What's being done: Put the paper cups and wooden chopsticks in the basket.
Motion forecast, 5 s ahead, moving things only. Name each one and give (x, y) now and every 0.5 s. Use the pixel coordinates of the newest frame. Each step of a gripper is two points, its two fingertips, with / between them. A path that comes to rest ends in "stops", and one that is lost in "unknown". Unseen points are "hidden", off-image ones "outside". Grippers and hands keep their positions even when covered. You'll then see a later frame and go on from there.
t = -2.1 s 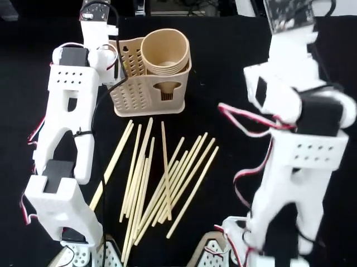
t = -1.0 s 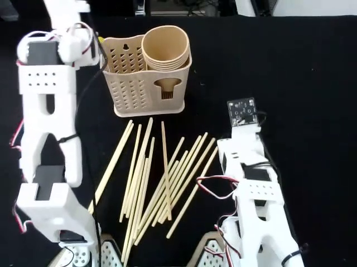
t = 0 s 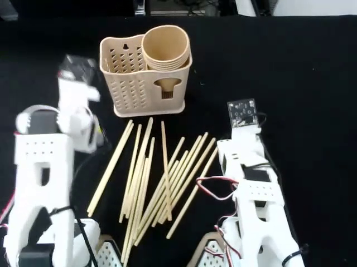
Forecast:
wooden chopstick: (110, 165) (110, 165) (110, 165) (110, 165) (108, 164) (106, 162) (100, 153) (90, 126) (67, 44) (90, 24) (106, 30)
wooden chopstick: (112, 170) (112, 170) (112, 170) (112, 170) (110, 168) (107, 166) (101, 157) (92, 129) (70, 48) (93, 27) (108, 33)
left gripper: (88, 131)/(103, 133) (99, 151)/(112, 155) (102, 154)/(115, 159) (108, 156)/(118, 160) (110, 156)/(118, 159) (109, 154)/(115, 156) (103, 146)/(109, 148) (89, 120)/(96, 121) (58, 35)/(69, 32) (82, 12)/(92, 9) (98, 16)/(112, 14)

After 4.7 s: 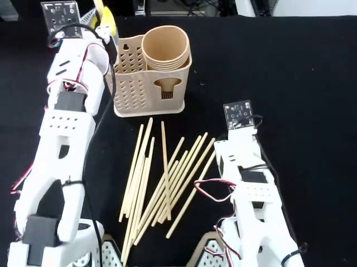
wooden chopstick: (104, 22) (111, 36) (129, 55) (137, 61) stops
wooden chopstick: (107, 25) (112, 38) (131, 55) (139, 61) stops
wooden chopstick: (131, 173) (131, 173) (131, 173) (131, 173) (131, 173) (131, 173) (122, 170) (113, 167) (108, 166) (107, 168) (109, 175)
wooden chopstick: (138, 165) (138, 165) (138, 165) (138, 165) (138, 165) (138, 165) (130, 162) (121, 159) (116, 158) (117, 159) (125, 164)
wooden chopstick: (139, 169) (139, 169) (139, 169) (139, 169) (139, 169) (140, 169) (131, 166) (122, 163) (116, 162) (116, 163) (118, 171)
wooden chopstick: (144, 187) (144, 187) (144, 187) (144, 187) (144, 187) (142, 187) (129, 184) (117, 181) (108, 178) (106, 178) (108, 182)
wooden chopstick: (133, 208) (133, 208) (133, 208) (133, 208) (133, 208) (132, 208) (129, 209) (127, 210) (125, 212) stops
wooden chopstick: (136, 212) (136, 212) (136, 212) (136, 212) (136, 212) (134, 212) (134, 215) (133, 218) stops
left gripper: (97, 8)/(106, 7) (101, 32)/(117, 30) (114, 98)/(131, 99) (125, 130)/(142, 131) (134, 139)/(153, 139) (140, 145)/(151, 147) (132, 146)/(141, 148) (123, 146)/(132, 149) (120, 146)/(127, 150) (124, 148)/(131, 154) (126, 158)/(132, 165)

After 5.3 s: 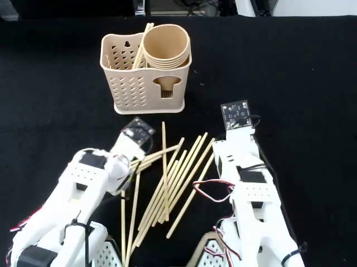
wooden chopstick: (106, 178) (104, 168) (100, 164) stops
wooden chopstick: (129, 164) (113, 153) (108, 150) stops
wooden chopstick: (115, 176) (109, 172) (118, 171) (114, 160) (109, 125) (104, 89) (101, 42) (112, 10) (118, 18) (124, 50) (127, 59)
wooden chopstick: (108, 187) (105, 180) (115, 179) (114, 166) (110, 139) (107, 111) (106, 64) (115, 26) (120, 28) (128, 53) (132, 59)
wooden chopstick: (123, 212) (114, 210) stops
left gripper: (123, 165)/(129, 173) (112, 162)/(122, 173) (124, 162)/(129, 169) (120, 154)/(126, 159) (111, 122)/(118, 125) (102, 90)/(110, 92) (97, 42)/(107, 43) (108, 7)/(118, 8) (115, 16)/(124, 17) (112, 30)/(127, 31) (74, 51)/(93, 49)

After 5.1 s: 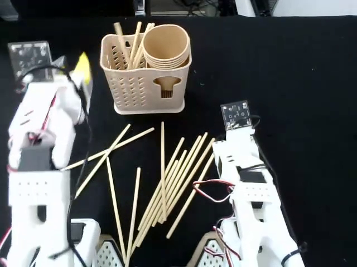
wooden chopstick: (100, 163) (100, 163) (100, 163) (99, 162) (96, 160) (91, 158) (88, 156) (89, 157) (93, 157) (97, 159) (105, 169)
wooden chopstick: (107, 150) (107, 150) (107, 150) (107, 151) (107, 151) (108, 150) (108, 151) (108, 151) (107, 150) (109, 150) (119, 158)
wooden chopstick: (128, 59) (119, 63) stops
left gripper: (65, 56)/(84, 53) (93, 148)/(107, 156) (96, 160)/(106, 168) (95, 159)/(103, 166) (94, 157)/(102, 165) (90, 157)/(99, 165) (88, 157)/(101, 168) (93, 154)/(105, 164) (98, 154)/(106, 162) (104, 154)/(111, 161) (113, 158)/(121, 167)

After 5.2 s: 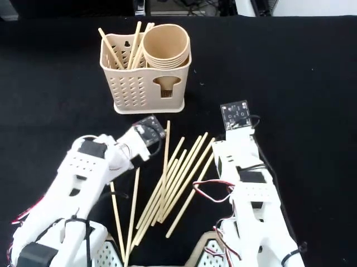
wooden chopstick: (108, 172) (114, 188) (115, 194) (115, 193) (114, 187) (114, 185) (115, 185) (115, 184) (115, 181) (115, 178) (115, 182)
left gripper: (117, 160)/(125, 170) (120, 171)/(130, 185) (119, 172)/(131, 189) (119, 172)/(131, 189) (120, 171)/(129, 184) (120, 171)/(128, 182) (120, 171)/(129, 182) (120, 171)/(128, 180) (119, 168)/(127, 177) (118, 164)/(126, 174) (118, 167)/(128, 179)

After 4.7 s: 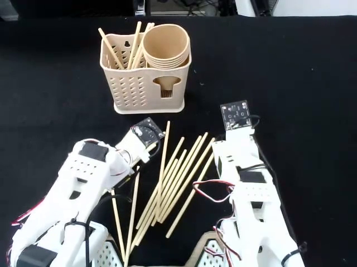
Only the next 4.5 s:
wooden chopstick: (115, 176) (115, 186) (115, 184) (115, 180) (107, 181) (99, 158) (101, 76) (115, 27) (117, 31) (117, 51)
wooden chopstick: (125, 165) (125, 166) (125, 166) (125, 169) (118, 171) (108, 144) (103, 62) (115, 16) (116, 23) (119, 49)
left gripper: (117, 162)/(126, 174) (119, 170)/(129, 183) (119, 171)/(128, 182) (119, 172)/(124, 178) (112, 174)/(117, 179) (100, 153)/(107, 157) (97, 71)/(105, 73) (111, 20)/(120, 21) (112, 22)/(124, 21) (91, 29)/(106, 26)

